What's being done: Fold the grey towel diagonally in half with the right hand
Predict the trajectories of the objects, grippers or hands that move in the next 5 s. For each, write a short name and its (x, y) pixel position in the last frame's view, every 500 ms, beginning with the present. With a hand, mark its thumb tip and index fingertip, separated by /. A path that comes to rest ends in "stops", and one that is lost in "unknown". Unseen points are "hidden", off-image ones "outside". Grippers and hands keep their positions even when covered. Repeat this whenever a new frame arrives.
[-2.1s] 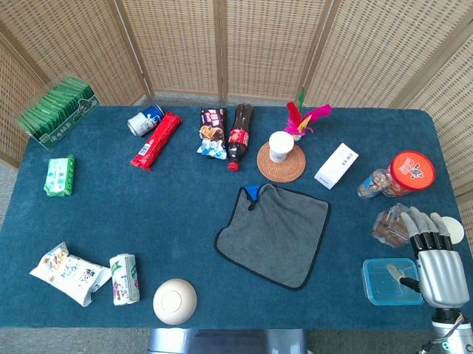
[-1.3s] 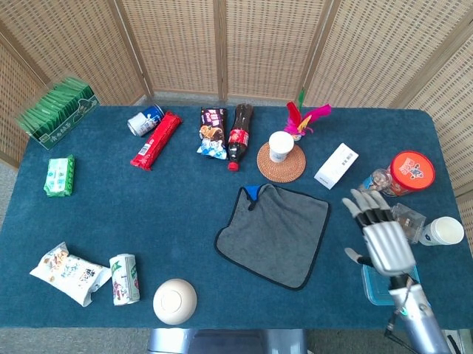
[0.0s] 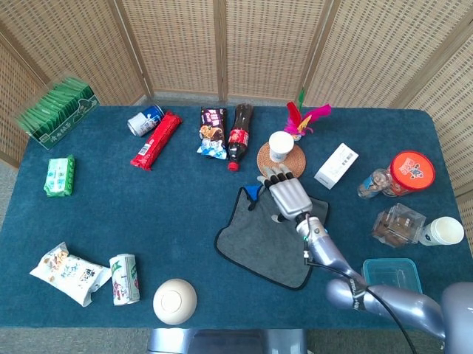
five-fingered robot hand: (273, 217)/(258, 178) (269, 214)/(255, 177) (268, 211)/(254, 177) (265, 209)/(254, 178) (260, 209)/(251, 178) (258, 206)/(250, 178) (256, 204)/(250, 179) (256, 200)/(251, 184) (256, 197)/(253, 187) (256, 197)/(254, 191) (255, 202)/(254, 196)

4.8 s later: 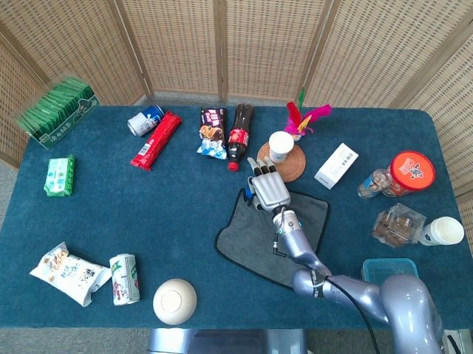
grey and blue towel: (274, 235) (274, 238) (275, 242) (275, 245) (276, 247) (276, 248) (277, 248) (277, 249) stops
five-fingered robot hand: (254, 198)/(253, 192) (257, 210)/(255, 204) (258, 233)/(257, 222) (263, 246)/(259, 239) (267, 259)/(262, 254) (279, 263)/(275, 258) (285, 268)/(281, 264) (290, 272)/(286, 269) (292, 277)/(289, 273) (295, 280)/(290, 277) (297, 284)/(292, 280)

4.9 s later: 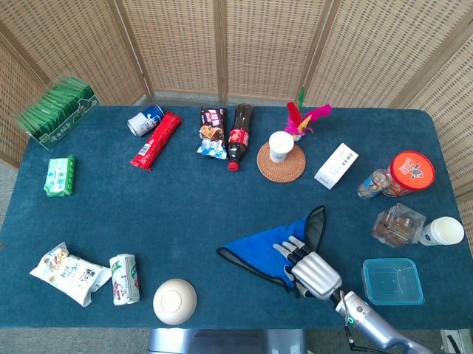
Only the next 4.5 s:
five-fingered robot hand: (297, 283)/(292, 280) (296, 287)/(291, 283) (294, 287)/(283, 278) (290, 294)/(275, 269) (289, 295)/(272, 256) (292, 282)/(277, 238) (297, 261)/(286, 215) (314, 247)/(312, 200) (346, 244)/(357, 196) (377, 242)/(402, 192)

